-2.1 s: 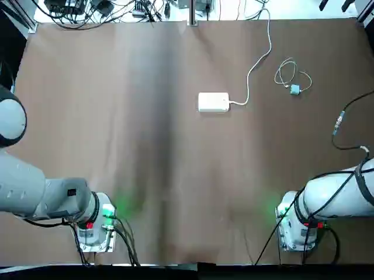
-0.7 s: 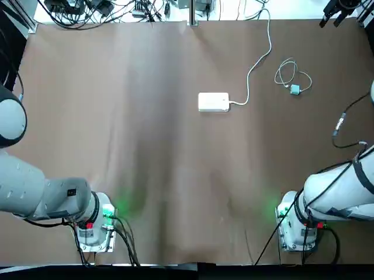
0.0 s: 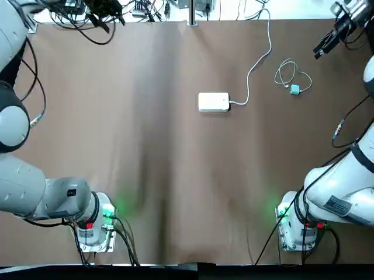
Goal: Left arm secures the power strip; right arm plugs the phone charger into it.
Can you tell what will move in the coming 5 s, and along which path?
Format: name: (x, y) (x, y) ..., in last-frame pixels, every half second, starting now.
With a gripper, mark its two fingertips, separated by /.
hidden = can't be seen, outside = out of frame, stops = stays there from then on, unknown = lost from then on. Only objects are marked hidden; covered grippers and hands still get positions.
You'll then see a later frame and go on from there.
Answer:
left gripper: (109, 32)/(124, 24) (134, 47)/(148, 37) (156, 57)/(167, 47) (170, 66)/(178, 59) (181, 76)/(186, 71) (192, 85)/(195, 82) (201, 91)/(202, 89) (203, 96)/(204, 94) (206, 99)/(207, 97) stops
right gripper: (314, 52)/(316, 58) (305, 60)/(310, 71) (302, 68)/(307, 82) (299, 73)/(304, 87) (296, 76)/(301, 91) (293, 79)/(298, 95) (292, 82)/(297, 97) (293, 83)/(297, 97) (292, 83)/(295, 97) (292, 83)/(295, 95) (291, 80)/(294, 90)

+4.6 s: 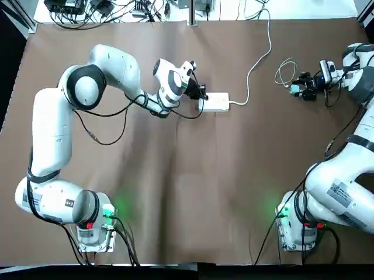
light blue phone charger with white cable: (295, 89) (294, 83) (297, 73) (301, 53) (300, 36) (288, 32) (272, 33) (256, 35) (248, 47) (240, 60) (232, 73)
right gripper: (292, 83)/(295, 95) (291, 79)/(293, 89) (294, 69)/(296, 78) (299, 50)/(301, 58) (297, 33)/(301, 39) (286, 29)/(291, 33) (269, 33)/(275, 34) (252, 36)/(260, 35) (244, 48)/(252, 47) (235, 61)/(244, 60) (227, 73)/(237, 73)

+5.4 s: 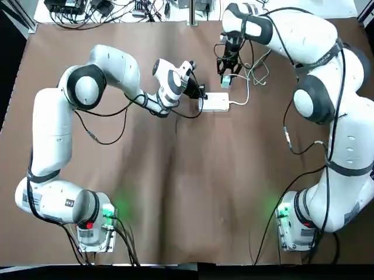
light blue phone charger with white cable: (226, 82) (224, 86) (221, 88) (218, 92) (218, 94) (218, 96) stops
right gripper: (221, 82)/(231, 83) (219, 86)/(228, 88) (216, 89)/(226, 90) (213, 93)/(223, 94) (213, 95)/(222, 96) (213, 96)/(223, 97) stops

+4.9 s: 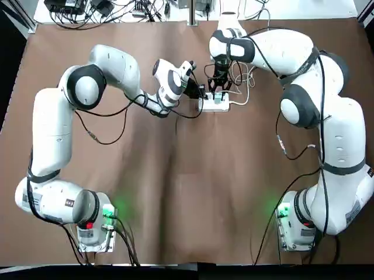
left gripper: (206, 99)/(207, 97) (206, 99)/(207, 97) (206, 99)/(207, 97) (206, 99)/(207, 97) (206, 99)/(207, 97) (206, 99)/(207, 97) (206, 99)/(207, 97) (206, 97)/(207, 94) (206, 89)/(208, 87) (194, 77)/(195, 75) (176, 63)/(178, 61)
right gripper: (213, 99)/(223, 100) (213, 100)/(222, 101) (213, 101)/(222, 102) (213, 101)/(223, 102) (213, 96)/(226, 97) (213, 91)/(228, 91) (228, 65)/(245, 68) (269, 28)/(286, 35) outside outside (317, 2)/(341, 3)

